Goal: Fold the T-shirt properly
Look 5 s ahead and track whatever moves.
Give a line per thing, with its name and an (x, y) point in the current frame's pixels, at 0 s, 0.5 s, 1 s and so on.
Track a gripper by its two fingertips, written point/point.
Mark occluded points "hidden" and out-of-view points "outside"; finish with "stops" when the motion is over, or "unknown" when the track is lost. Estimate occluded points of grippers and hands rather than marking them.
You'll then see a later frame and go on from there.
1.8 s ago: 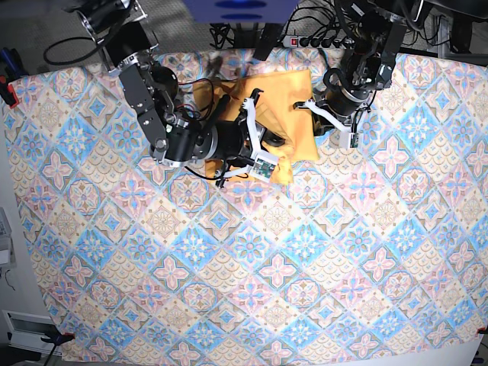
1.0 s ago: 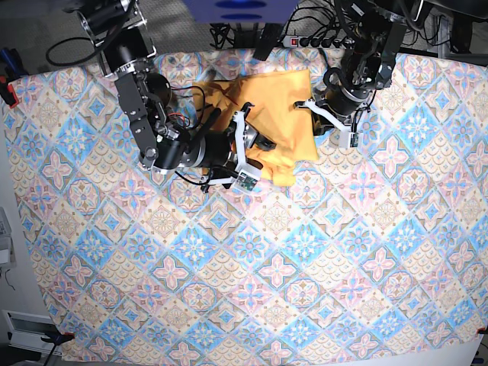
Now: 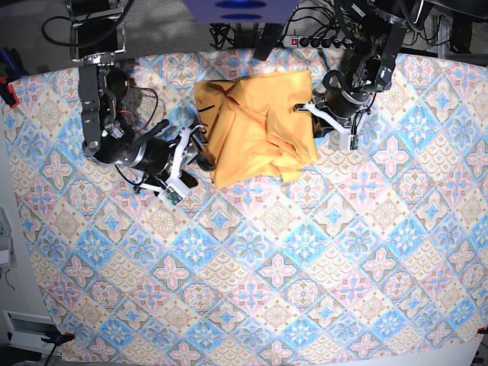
robot's left gripper: (307, 127)/(307, 127) (307, 127)/(307, 127) (307, 127)/(307, 127) (308, 126)/(308, 126) (309, 127)/(309, 127) (310, 127)/(310, 127) (310, 127)/(310, 127) (330, 132)/(329, 132) (332, 146)/(332, 146) (328, 154)/(328, 154) (322, 170)/(321, 170)
robot's right gripper: (209, 158)/(193, 172) (221, 147)/(207, 159) (230, 143)/(229, 143) (249, 117)/(248, 118) (239, 97)/(238, 98) (196, 111)/(185, 123) (214, 128)/(213, 129) (226, 102)/(225, 102) (226, 120)/(225, 121) (247, 119)/(246, 119) (202, 126)/(202, 127)

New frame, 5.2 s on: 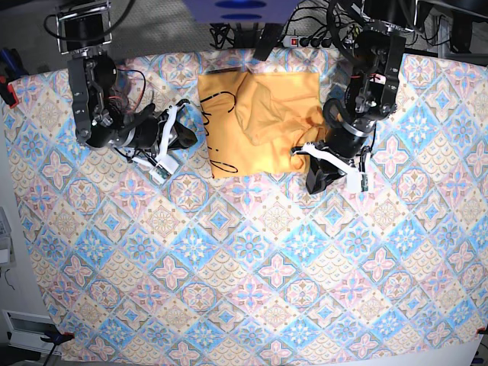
robot's left gripper: (302, 182)/(302, 182) (238, 175)/(238, 174) (271, 127)/(271, 127) (315, 94)/(315, 94) (292, 125)/(292, 125) (292, 147)/(292, 147) (329, 161)/(328, 161) (307, 131)/(307, 131) (283, 94)/(283, 94) (295, 80)/(295, 80) (293, 86)/(293, 86)
robot's right gripper: (188, 133)/(187, 134) (187, 126)/(186, 126) (186, 131)/(185, 132) (182, 131)/(182, 132) (183, 131)/(183, 132) (183, 132)/(182, 133) (183, 132)/(182, 133) (197, 151)/(191, 157) (224, 158)/(220, 165) (245, 161)/(241, 168) (241, 164)/(241, 164)

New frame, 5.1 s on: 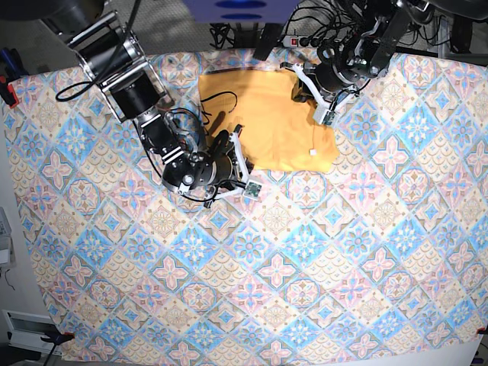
yellow T-shirt: (268, 120) (265, 134) (262, 147) (260, 156) (260, 156) (260, 156) (246, 164) (205, 187) (159, 209) stops
robot's left gripper: (295, 89)/(295, 89) (299, 142)/(299, 142) (284, 171)/(283, 171) (329, 167)/(329, 167) (349, 127)/(348, 127) (386, 121)/(386, 121) (382, 126)/(381, 126) (374, 124)/(374, 124) (368, 122)/(368, 122) (368, 122)/(368, 122) (362, 121)/(361, 121)
robot's right gripper: (239, 163)/(238, 164) (200, 146)/(200, 147) (194, 133)/(194, 133) (203, 135)/(202, 136) (275, 126)/(275, 127) (318, 126)/(317, 127) (298, 127)/(297, 127) (249, 156)/(248, 157) (195, 188)/(195, 188) (187, 192)/(187, 192) (191, 167)/(191, 167)

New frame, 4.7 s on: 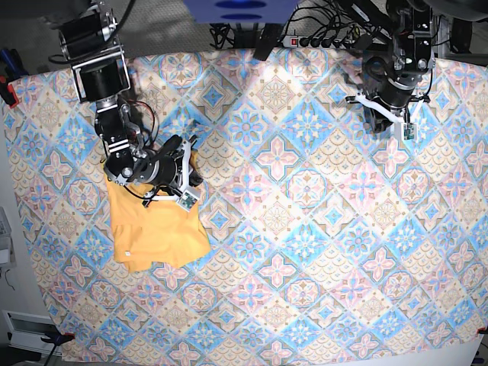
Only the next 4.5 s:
robot's left gripper: (368, 122)/(368, 122) (363, 115)/(363, 115) (358, 76)/(357, 76) (357, 38)/(356, 38) (341, 6)/(341, 6) (328, 3)/(328, 3) (332, 10)/(332, 10) (327, 18)/(327, 18) (325, 17)/(325, 17) unknown
robot's right gripper: (191, 176)/(191, 177) (162, 150)/(161, 151) (120, 85)/(120, 85) (116, 37)/(115, 38) outside outside (192, 2)/(191, 2) (207, 3)/(206, 3) (216, 6)/(216, 6) unknown

